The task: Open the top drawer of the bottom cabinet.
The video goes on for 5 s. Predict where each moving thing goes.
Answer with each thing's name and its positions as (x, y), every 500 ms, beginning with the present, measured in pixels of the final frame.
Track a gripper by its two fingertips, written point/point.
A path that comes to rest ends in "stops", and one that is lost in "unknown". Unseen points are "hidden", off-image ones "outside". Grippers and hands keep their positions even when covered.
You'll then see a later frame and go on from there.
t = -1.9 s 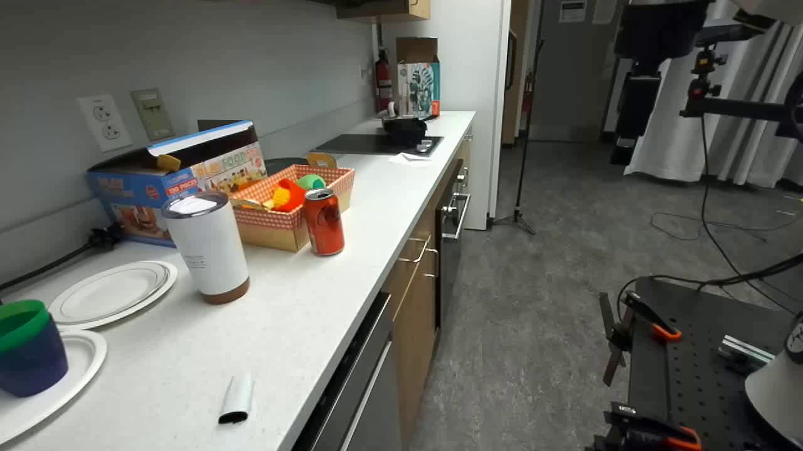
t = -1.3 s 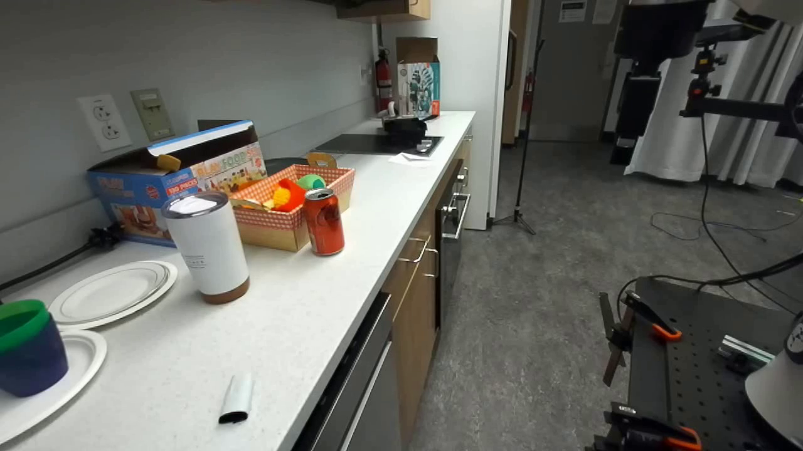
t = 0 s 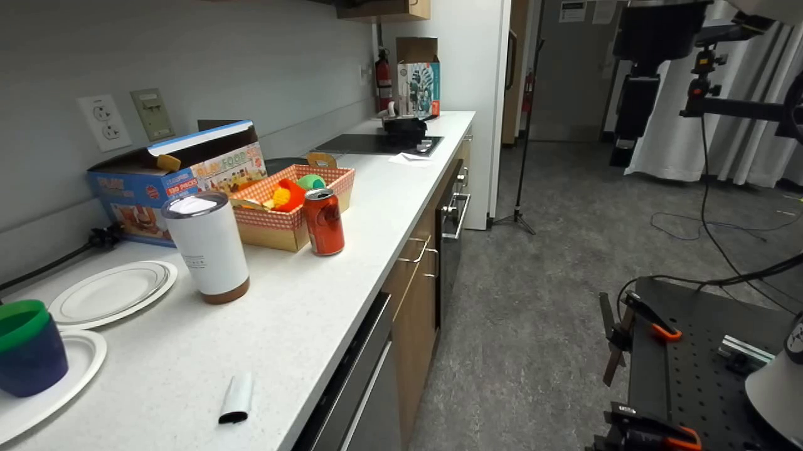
gripper: (623, 138)/(618, 162) (618, 134)/(608, 157) (576, 123)/(557, 140) (571, 128)/(550, 145) (525, 151)/(498, 165) (492, 163)/(461, 174) (491, 162)/(460, 173) (490, 171)/(458, 183) (476, 202)/(444, 215) (468, 220)/(437, 232) (466, 227)/(434, 237)

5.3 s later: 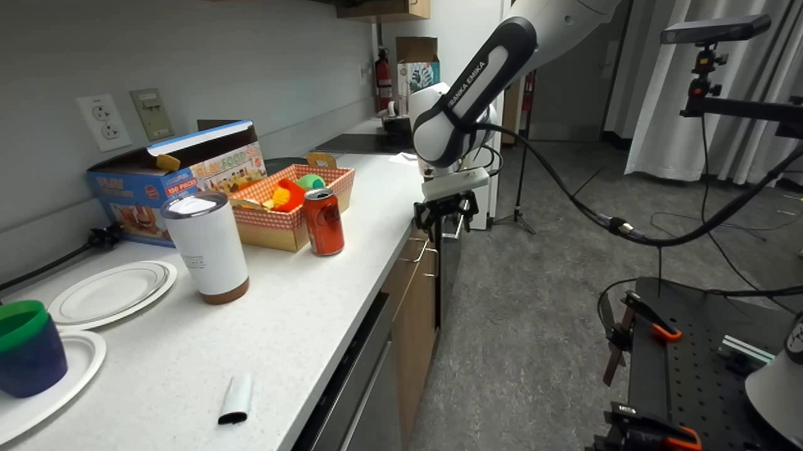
gripper: (466, 229)/(433, 239) (465, 243)/(431, 245) (460, 255)/(427, 251) (455, 257)/(423, 246) (450, 266)/(419, 254) (449, 275)/(417, 263) (450, 274)/(418, 263) (451, 274)/(419, 263) (451, 274)/(419, 263) (456, 274)/(424, 264) (490, 280)/(456, 268)

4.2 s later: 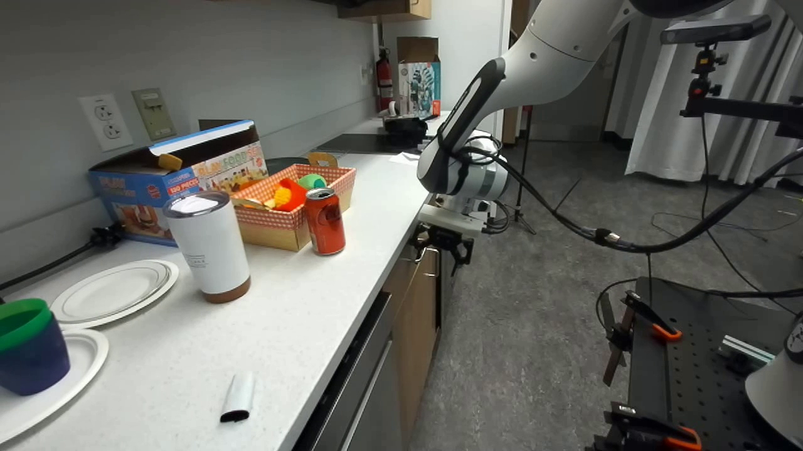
wooden drawer with metal handle: (406, 257) (413, 259) (419, 260) (426, 262) (436, 263) stops
gripper: (452, 274)/(420, 263) (470, 277)/(437, 266) (496, 280)/(461, 269) (502, 282)/(467, 270) (520, 285)/(484, 272) (526, 286)/(490, 271) (529, 284)/(492, 271) (528, 284)/(492, 270) (523, 282)/(488, 268) (521, 282)/(487, 266) (515, 277)/(483, 260)

